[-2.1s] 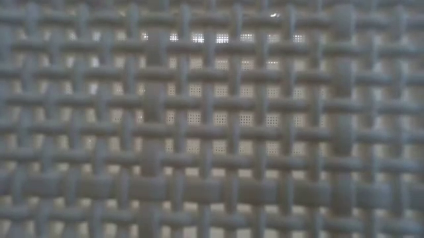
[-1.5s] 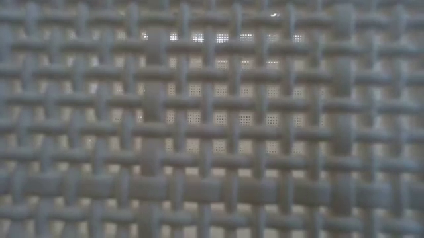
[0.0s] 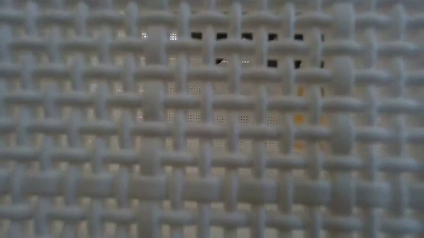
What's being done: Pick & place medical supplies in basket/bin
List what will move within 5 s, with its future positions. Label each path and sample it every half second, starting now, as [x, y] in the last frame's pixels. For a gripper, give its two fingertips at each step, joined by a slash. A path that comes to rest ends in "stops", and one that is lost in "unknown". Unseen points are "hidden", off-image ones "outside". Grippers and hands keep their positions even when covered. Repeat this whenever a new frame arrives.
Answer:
white woven plastic basket: [212, 102] [212, 103] [212, 103] [215, 103] [219, 104] [223, 104] [227, 105] [229, 106] stops
yellow medicine package: [318, 118] [348, 133] [368, 142] hidden hidden [333, 134] [323, 138] [317, 140] stops
black robot gripper: [305, 85]/[329, 87] [335, 105]/[359, 105] [348, 117]/[373, 113] [333, 117]/[358, 112] [315, 119]/[338, 112] [283, 91]/[304, 79] [262, 66]/[281, 48] outside outside outside outside

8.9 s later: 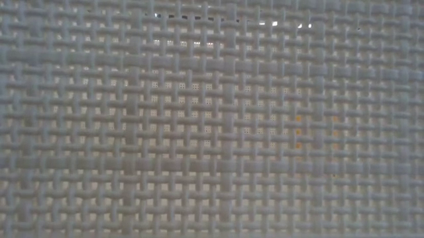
white woven plastic basket: [230, 106] [230, 106] [230, 106] [230, 106] [229, 106] [225, 106] [221, 106] [217, 107] [213, 108] stops
red medicine package: hidden hidden hidden hidden hidden hidden [108, 122] [104, 124] [100, 127] [114, 142] [124, 151]

